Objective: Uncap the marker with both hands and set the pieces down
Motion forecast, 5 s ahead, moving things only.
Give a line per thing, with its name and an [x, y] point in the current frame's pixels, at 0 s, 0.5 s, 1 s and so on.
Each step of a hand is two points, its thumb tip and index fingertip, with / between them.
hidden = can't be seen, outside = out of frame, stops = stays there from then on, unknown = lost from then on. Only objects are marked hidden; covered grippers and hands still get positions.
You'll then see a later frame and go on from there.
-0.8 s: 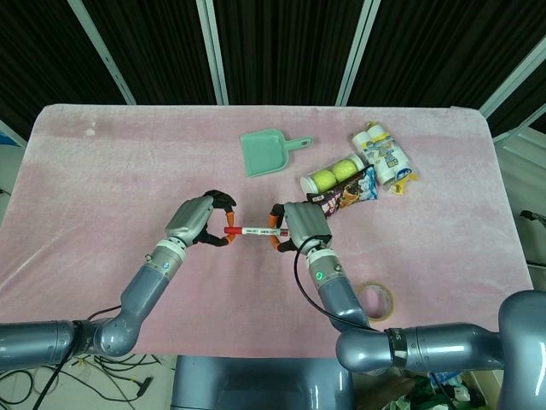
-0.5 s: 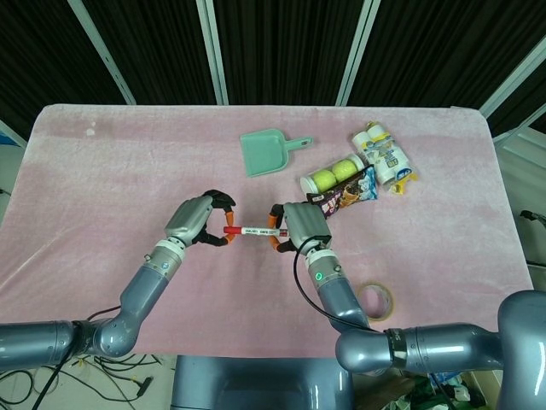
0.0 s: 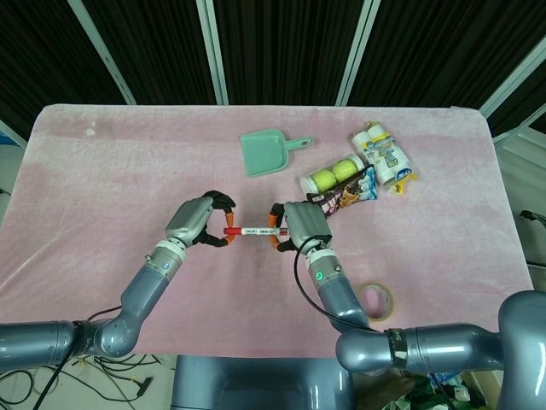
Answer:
white marker body: [259, 231] [261, 231] [263, 231] [271, 230] [290, 227] [317, 225] [325, 229] [332, 225] [331, 237] [326, 249] [328, 251]
red marker cap: [233, 231] [234, 231] [235, 232] [234, 231] [221, 227] [202, 225] [197, 242] [198, 237] stops
left robot hand: [234, 235]/[231, 226] [234, 236]/[232, 227] [236, 236]/[234, 228] [235, 235]/[232, 227] [221, 231]/[218, 223] [204, 230]/[200, 222] [194, 248]/[199, 224] [197, 239]/[202, 201] [169, 235]/[172, 187] [162, 239]/[165, 191] [162, 240]/[165, 191]
right robot hand: [271, 235]/[271, 227] [273, 236]/[273, 227] [275, 235]/[275, 227] [281, 234]/[281, 225] [299, 231]/[299, 223] [324, 230]/[325, 221] [331, 235]/[333, 225] [338, 231]/[340, 223] [337, 243]/[339, 234] [332, 255]/[333, 246] [337, 260]/[335, 241]

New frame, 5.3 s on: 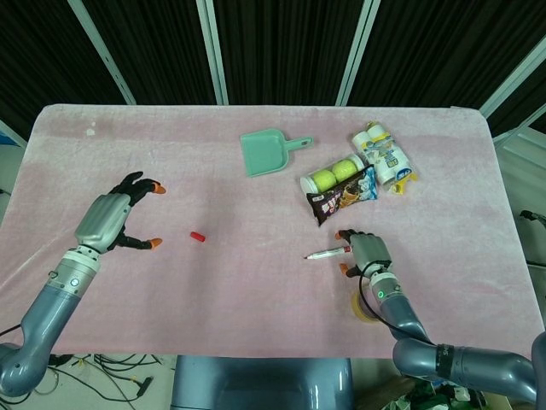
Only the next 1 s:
left robot hand: [162, 240]/[165, 191] [142, 239]/[145, 189] [101, 268]/[102, 218]
right robot hand: [340, 264]/[336, 237] [352, 237]/[344, 196] [430, 233]/[437, 184]

